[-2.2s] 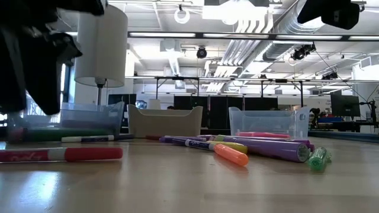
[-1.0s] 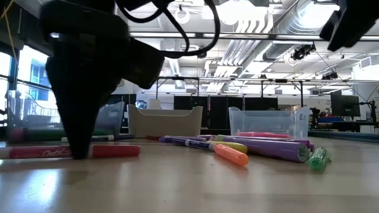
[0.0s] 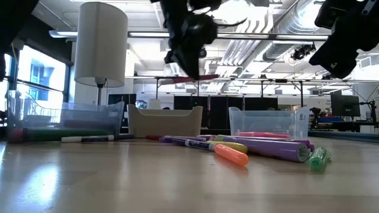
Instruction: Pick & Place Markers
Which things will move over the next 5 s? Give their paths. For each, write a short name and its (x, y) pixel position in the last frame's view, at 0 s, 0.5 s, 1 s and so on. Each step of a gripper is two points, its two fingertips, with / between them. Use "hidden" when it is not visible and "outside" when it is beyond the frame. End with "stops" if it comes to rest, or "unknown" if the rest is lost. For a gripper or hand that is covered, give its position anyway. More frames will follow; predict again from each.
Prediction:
pale yellow-green highlighter: (236, 141) (236, 141) (236, 141) (236, 141) (236, 141) (236, 141) (236, 141) hidden hidden hidden (216, 78)
robot's left gripper: (198, 80)/(199, 80) (179, 92)/(179, 91) (177, 94)/(178, 92) (207, 54)/(208, 52) (207, 74)/(207, 74) (140, 60)/(140, 60) (114, 39)/(114, 39) (105, 45)/(105, 45) (103, 44)/(103, 44) (104, 44)/(104, 44) (108, 37)/(108, 37)
robot's right gripper: (312, 62)/(312, 62) (294, 63)/(294, 63) (291, 62)/(291, 62) (294, 63)/(294, 63) (293, 55)/(293, 55) (251, 46)/(251, 46) (217, 89)/(218, 90) (216, 135)/(224, 134) (220, 151)/(224, 149) (222, 143)/(226, 141) (195, 65)/(199, 67)

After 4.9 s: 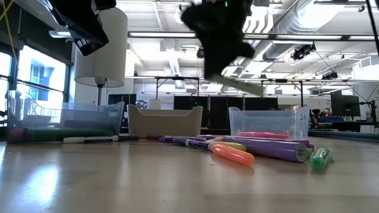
pale yellow-green highlighter: (236, 85) (136, 52) (97, 80) (58, 109) (50, 114) stops
robot's left gripper: (107, 40)/(107, 40) outside outside outside (110, 22)/(108, 17) (140, 54)/(144, 45) (136, 101)/(143, 102) (138, 122)/(144, 124) (127, 133)/(131, 137) (131, 133)/(135, 137) (131, 129)/(130, 133)
robot's right gripper: (208, 84)/(212, 85) (133, 33)/(137, 38) (88, 55)/(92, 61) (104, 52)/(113, 64) (188, 57)/(190, 60) (279, 68)/(279, 69) (304, 69)/(304, 69) (299, 66)/(299, 66) (295, 64)/(295, 64) stops

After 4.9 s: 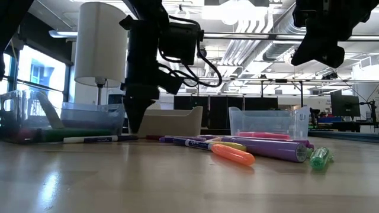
dark blue Expo marker: (101, 139) (103, 139) (105, 139) (119, 123) (154, 83) (170, 93) hidden hidden hidden hidden hidden
robot's left gripper: (135, 129)/(136, 133) (125, 143)/(121, 146) (121, 147)/(121, 148) (138, 138)/(138, 138) (170, 81)/(171, 80) (179, 91)/(179, 91) (178, 106)/(179, 106) (197, 79)/(202, 76) (226, 48)/(227, 47) (166, 75)/(166, 75) (104, 40)/(104, 40)
robot's right gripper: (292, 64)/(292, 64) (290, 62)/(290, 62) (287, 60)/(287, 60) (287, 59)/(287, 59) (287, 54)/(287, 54) (279, 54)/(279, 54) (271, 56)/(271, 56) (272, 56)/(272, 56) (273, 56)/(273, 56) (272, 55)/(272, 55) (237, 48)/(237, 48)

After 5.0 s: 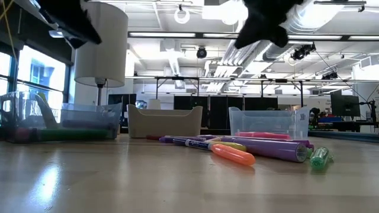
robot's left gripper: (104, 40)/(104, 40) (98, 21)/(98, 21) (96, 23)/(96, 23) (96, 23)/(96, 23) (97, 23)/(97, 23) (101, 17)/(101, 17) (107, 21)/(107, 21) (111, 26)/(110, 22) (121, 27)/(120, 15) (162, 46)/(156, 42) (200, 106)/(189, 110)
robot's right gripper: (237, 48)/(237, 48) (247, 101)/(250, 100) (261, 136)/(266, 135) (279, 157)/(280, 157) (263, 129)/(265, 129) (246, 73)/(248, 73) (261, 98)/(265, 98) (269, 100)/(277, 100) (282, 74)/(285, 75) (303, 43)/(303, 43) (342, 17)/(342, 17)

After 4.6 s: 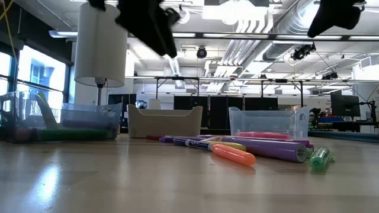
indigo Expo marker: (197, 144) (192, 144) (188, 144) (183, 144) (188, 114) (193, 84) (187, 77) (171, 99) hidden hidden hidden
thick lavender marker: (266, 148) (269, 148) (271, 148) (274, 148) stops
thick magenta-purple marker: (278, 144) (280, 144) (282, 144) (284, 144) (310, 144) (335, 143) (358, 142) (372, 141) (375, 141) stops
yellow highlighter: (227, 147) (231, 147) (234, 146) (238, 146) stops
robot's left gripper: (173, 56)/(165, 54) (198, 116)/(187, 120) (192, 145)/(181, 149) (170, 158)/(169, 158) (168, 152)/(167, 152) (197, 96)/(197, 95) (180, 72)/(180, 71) (168, 105)/(168, 104) (169, 103)/(170, 101) (182, 75)/(186, 70) (195, 51)/(195, 50)
robot's right gripper: (309, 38)/(309, 38) (349, 14)/(349, 14) (361, 18)/(361, 19) (348, 18)/(348, 18) (342, 17)/(342, 17) (337, 15)/(337, 15) (320, 23)/(320, 23) (301, 31)/(301, 31) (300, 35)/(300, 35) (302, 35)/(302, 35) (308, 37)/(308, 37)

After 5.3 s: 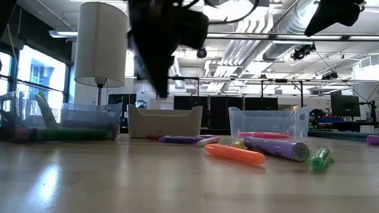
light green highlighter: (295, 150) (295, 150) (295, 150) hidden hidden hidden (259, 150) (287, 142) (300, 118) (283, 83) (269, 108)
thick lavender marker: (277, 148) (277, 148) (277, 148) (269, 148) (260, 148) (251, 148) (242, 149) (248, 149) (250, 149) (245, 149) (249, 149)
yellow highlighter: (239, 146) (239, 146) (239, 146) (234, 145) (227, 145) (219, 146) (211, 146) stops
robot's left gripper: (166, 94)/(166, 94) (101, 94)/(101, 94) (92, 64)/(92, 64) (79, 64)/(79, 64) (76, 62)/(76, 62) (76, 62)/(76, 62) (76, 62)/(76, 62) (77, 62)/(77, 62) (95, 69)/(95, 69) (140, 63)/(140, 63) (165, 64)/(169, 57)
robot's right gripper: (307, 36)/(307, 36) (294, 77)/(294, 77) (288, 122)/(290, 122) (283, 148)/(292, 146) (271, 148)/(281, 148) (248, 143)/(258, 143) (247, 149)/(257, 149) (276, 164)/(279, 163) (292, 111)/(293, 110) (273, 74)/(274, 75) (263, 105)/(265, 105)

